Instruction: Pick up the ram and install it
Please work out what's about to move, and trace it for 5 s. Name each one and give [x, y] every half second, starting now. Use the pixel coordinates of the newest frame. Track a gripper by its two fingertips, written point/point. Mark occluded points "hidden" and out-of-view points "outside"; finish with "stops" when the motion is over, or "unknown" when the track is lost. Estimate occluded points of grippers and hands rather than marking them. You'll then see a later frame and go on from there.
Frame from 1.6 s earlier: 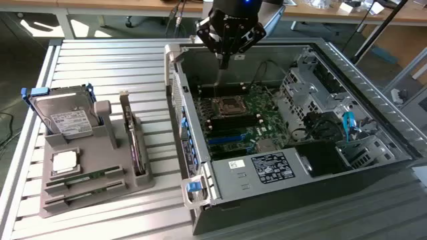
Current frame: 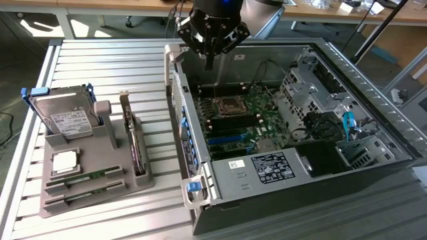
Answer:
black robot gripper: [206, 69]/[211, 69] [199, 70]/[204, 70] [191, 71]/[196, 71] [183, 71]/[188, 71] [175, 71]/[180, 71] [169, 72]/[173, 72] [161, 72]/[166, 72] [152, 73]/[157, 73] [143, 73]/[148, 73] [131, 74]/[137, 74] [120, 74]/[126, 74]

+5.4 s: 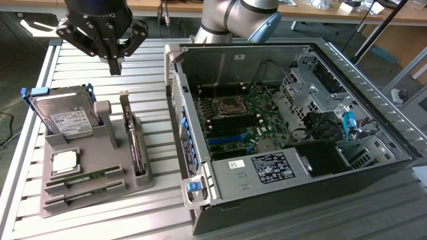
black robot gripper: [113, 75]/[118, 75] [105, 75]/[110, 75] [97, 76]/[102, 76] [88, 76]/[93, 76] [87, 76]/[92, 76] [87, 77]/[92, 77] [87, 77]/[92, 77] [86, 80]/[92, 79] [86, 82]/[92, 82] [86, 86]/[91, 85] [85, 90]/[90, 90]

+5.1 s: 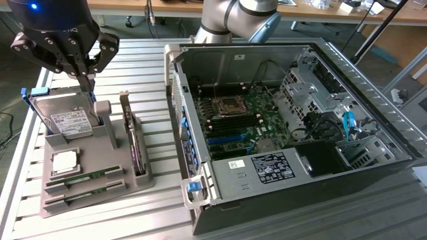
black robot gripper: [85, 91]/[90, 91] [84, 96]/[90, 95] [84, 100]/[90, 99] [83, 104]/[89, 103] [83, 108]/[89, 107] [82, 112]/[88, 112] [81, 117]/[88, 116] [81, 121]/[88, 120] [80, 126]/[87, 125] [80, 130]/[86, 129] [79, 135]/[86, 134]

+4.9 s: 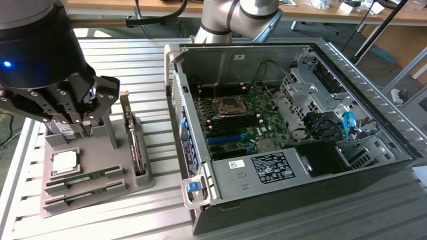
black robot gripper: [79, 134]/[86, 133] [79, 140]/[86, 138] stops

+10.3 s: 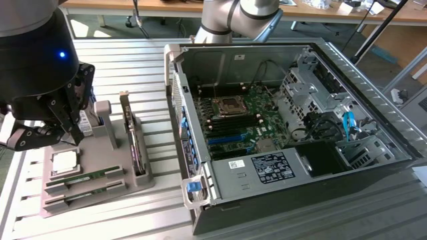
black robot gripper: [78, 144]/[82, 139] [78, 144]/[82, 139] [78, 144]/[82, 139] [78, 144]/[81, 139] [78, 144]/[81, 139] [78, 144]/[80, 138] [78, 145]/[80, 138] [81, 144]/[82, 138] [83, 144]/[85, 137] [86, 144]/[87, 137] [87, 143]/[89, 137]

